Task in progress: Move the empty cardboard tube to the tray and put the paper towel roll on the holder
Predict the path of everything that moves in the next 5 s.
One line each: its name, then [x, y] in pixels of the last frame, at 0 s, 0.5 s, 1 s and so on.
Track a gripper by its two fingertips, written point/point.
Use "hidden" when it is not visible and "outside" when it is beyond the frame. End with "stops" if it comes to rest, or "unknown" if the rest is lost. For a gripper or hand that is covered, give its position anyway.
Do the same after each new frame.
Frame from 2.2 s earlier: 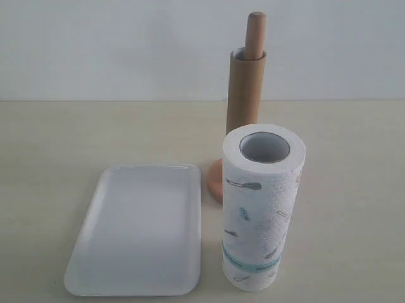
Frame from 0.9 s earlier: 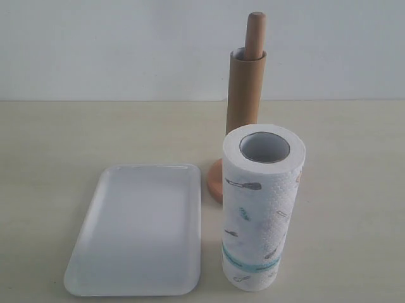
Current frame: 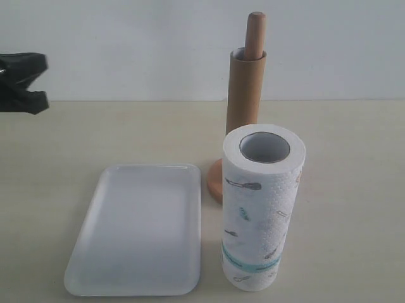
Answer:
brown cardboard tube: [244, 115] [244, 115] [244, 115] [244, 115] [244, 115] [243, 114] [242, 99] [236, 55] [190, 82] [144, 109] [111, 138]
robot's left gripper: [43, 60]/[46, 61] [140, 84]/[142, 85] [184, 96]/[209, 120] [210, 83]/[238, 111] [240, 93]/[268, 124] [242, 90]/[271, 120] [246, 86]/[263, 98] outside outside outside [134, 106]/[160, 98]

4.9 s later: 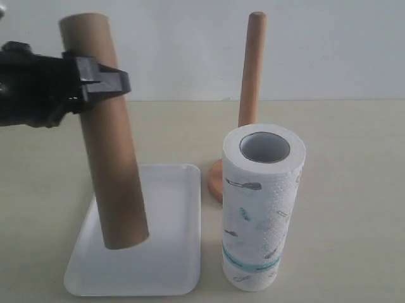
brown cardboard tube: [108, 131] [122, 159] hidden hidden [74, 171] [120, 208] [134, 219] [154, 229] [179, 230] stops
robot's left gripper: [105, 93]/[134, 83] [100, 111]/[119, 98] outside outside/[26, 83] [104, 137]/[132, 131] [132, 182]/[159, 175] [135, 187]/[161, 180] [130, 191]/[166, 181] [135, 159]/[172, 145] [136, 110]/[138, 109] [30, 52]/[33, 52]

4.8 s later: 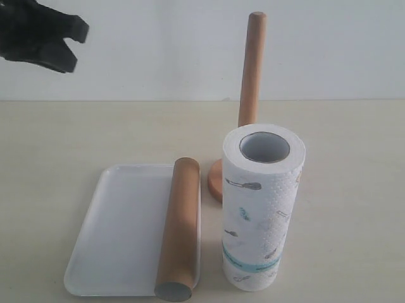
robot's left gripper: [69, 63]/[72, 63] outside outside outside stops
robot's right gripper: outside outside outside outside outside outside outside outside outside outside [302, 208]/[302, 208]

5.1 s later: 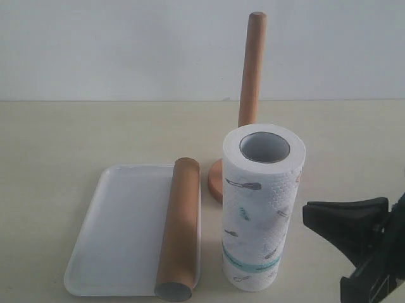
white printed paper towel roll: [259, 205] [259, 205] [259, 205] [259, 205] [259, 205] [258, 205] [258, 206] hidden hidden [266, 2] [262, 6]
robot's right gripper: [304, 213]/[304, 213] [313, 229]/[328, 220] [268, 262]/[314, 209] [276, 261]/[324, 199] [256, 247]/[300, 191] [229, 218]/[268, 171] [225, 204]/[254, 172] [233, 175]/[266, 139] outside outside outside

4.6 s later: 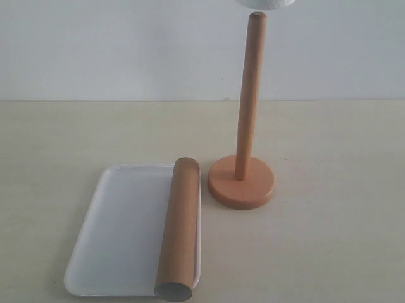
white printed paper towel roll: [266, 2] [261, 7] [258, 15] [255, 35] [255, 63] [259, 95] [254, 117] [249, 118] [244, 119] stops
robot's right gripper: outside outside outside outside [219, 14]/[264, 12] [230, 83]/[271, 77] [225, 102]/[264, 93] [204, 117]/[251, 95] [249, 105]/[306, 78] [361, 90]/outside outside

